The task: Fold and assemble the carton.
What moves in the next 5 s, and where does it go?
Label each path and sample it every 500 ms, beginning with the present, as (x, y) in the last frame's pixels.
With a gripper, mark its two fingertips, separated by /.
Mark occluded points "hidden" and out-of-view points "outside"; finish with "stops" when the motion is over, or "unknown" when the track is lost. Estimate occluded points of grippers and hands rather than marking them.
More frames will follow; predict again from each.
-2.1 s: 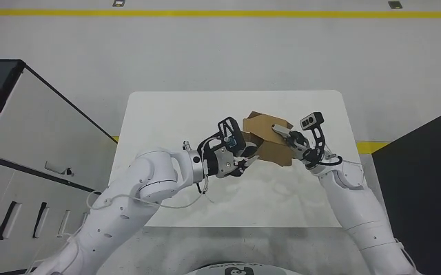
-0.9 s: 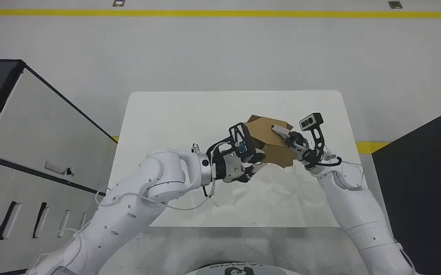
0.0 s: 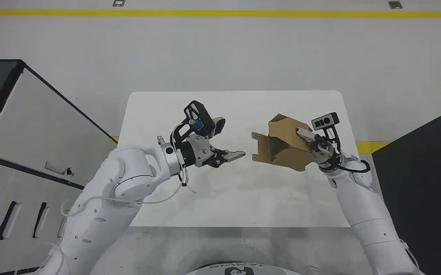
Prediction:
brown cardboard carton: (285, 143) (288, 143) (287, 144) (284, 146) (283, 150) (283, 154) stops
left gripper: (225, 120)/(245, 153) (222, 122)/(243, 157) (231, 132)/(246, 157) (249, 146)/(253, 155) (255, 149)/(256, 154) (257, 149)/(258, 154) (258, 150)/(258, 155) (256, 149)/(256, 154) (257, 152)/(258, 156) (260, 156)/(261, 160) (262, 158)/(262, 162)
right gripper: (297, 130)/(296, 135) (301, 128)/(300, 133) (300, 129)/(298, 134) (293, 131)/(293, 136) (290, 136)/(289, 141) (287, 141)/(287, 145) (287, 141)/(286, 146) (290, 137)/(289, 142) (289, 137)/(288, 142) (285, 138)/(285, 143) (286, 140)/(286, 145)

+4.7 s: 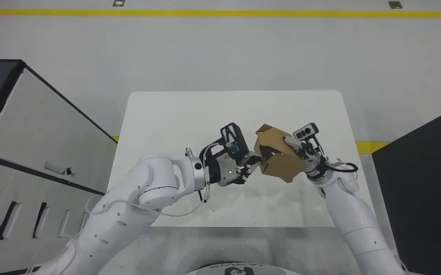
brown cardboard carton: (280, 153) (283, 156) (286, 156) (288, 146) (285, 145) (281, 150) (278, 154) stops
right gripper: (284, 138)/(283, 143) (288, 141)/(287, 146) (292, 141)/(291, 146) (298, 132)/(296, 137) (294, 130)/(292, 134) (288, 138)/(287, 142) (285, 141)/(284, 146) stops

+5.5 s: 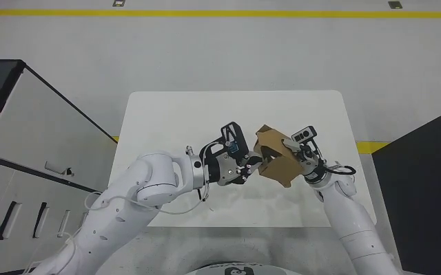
brown cardboard carton: (279, 155) (278, 157) (280, 157) (279, 157) (279, 158) (278, 160) (278, 160) (278, 160) (281, 157) (286, 151) (290, 145)
left gripper: (262, 157)/(263, 162) (263, 159)/(263, 164) (260, 153)/(260, 158) (263, 156)/(264, 160) (264, 156)/(264, 160) (266, 158)/(267, 163) (266, 158)/(266, 162) (267, 159)/(267, 163) (263, 151)/(264, 156) (256, 141)/(258, 146) (257, 141)/(259, 145)
right gripper: (282, 141)/(282, 146) (280, 143)/(281, 148) (283, 144)/(283, 149) (283, 145)/(283, 150) (282, 146)/(283, 151) (282, 148)/(283, 153) (282, 148)/(283, 153) (282, 148)/(283, 152) (285, 146)/(285, 151) (294, 139)/(293, 144) (300, 133)/(298, 137)

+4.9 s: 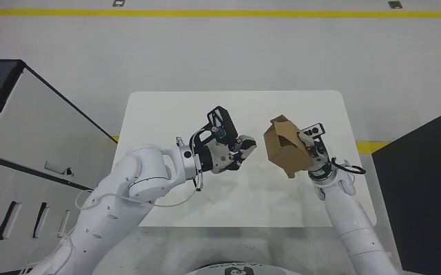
brown cardboard carton: (288, 146) (296, 144) (289, 151) (284, 154) (284, 154) (286, 153) (281, 157) (281, 156) (285, 153) (289, 149) (290, 149)
left gripper: (255, 141)/(256, 146) (267, 139)/(270, 144) (276, 137)/(278, 142) (282, 139)/(284, 143) (277, 133)/(278, 138) (271, 132)/(272, 137) (276, 138)/(277, 143) (279, 142)/(280, 147) (281, 144)/(282, 149) (282, 147)/(283, 152) (284, 148)/(285, 153)
right gripper: (298, 134)/(296, 138) (308, 130)/(305, 133) (298, 136)/(296, 140) (290, 141)/(289, 145) (291, 141)/(290, 145) (294, 141)/(292, 145) (287, 146)/(286, 150) (287, 145)/(287, 150) (293, 140)/(292, 145) (299, 136)/(297, 140) (300, 136)/(298, 141)

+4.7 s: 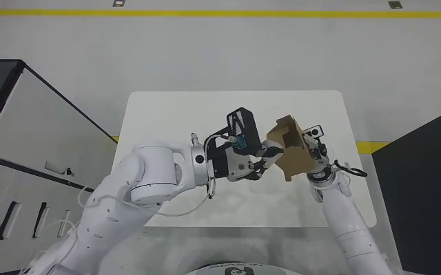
brown cardboard carton: (291, 148) (289, 150) (287, 151) (286, 151) (285, 152) (285, 153) (285, 154) (286, 156) (288, 157) (291, 158) (293, 160)
left gripper: (283, 148)/(284, 153) (285, 147)/(286, 153) (286, 146)/(287, 152) (285, 145)/(286, 150) (285, 146)/(286, 151) (288, 149)/(288, 154) (289, 151)/(290, 156) (288, 150)/(288, 156) (280, 139)/(280, 144) (271, 127)/(272, 132) (266, 118)/(268, 122)
right gripper: (302, 134)/(299, 138) (299, 138)/(297, 142) (297, 140)/(295, 144) (295, 139)/(293, 143) (293, 140)/(291, 144) (293, 140)/(291, 144) (293, 141)/(291, 145) (295, 142)/(293, 146) (299, 142)/(296, 146) (303, 142)/(300, 146) (306, 143)/(302, 146)

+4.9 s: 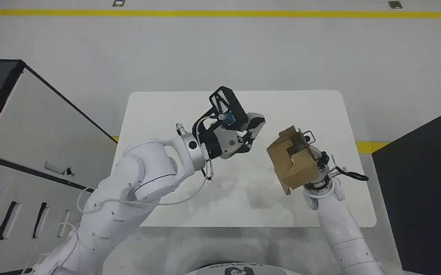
left gripper: (264, 118)/(265, 122) (277, 118)/(278, 123) (287, 125)/(288, 130) (293, 133)/(294, 138) (298, 139)/(298, 144) (297, 136)/(297, 141) (298, 138)/(298, 143) (300, 142)/(300, 147) (297, 139)/(298, 144) (298, 137)/(298, 142) (298, 141)/(299, 146)

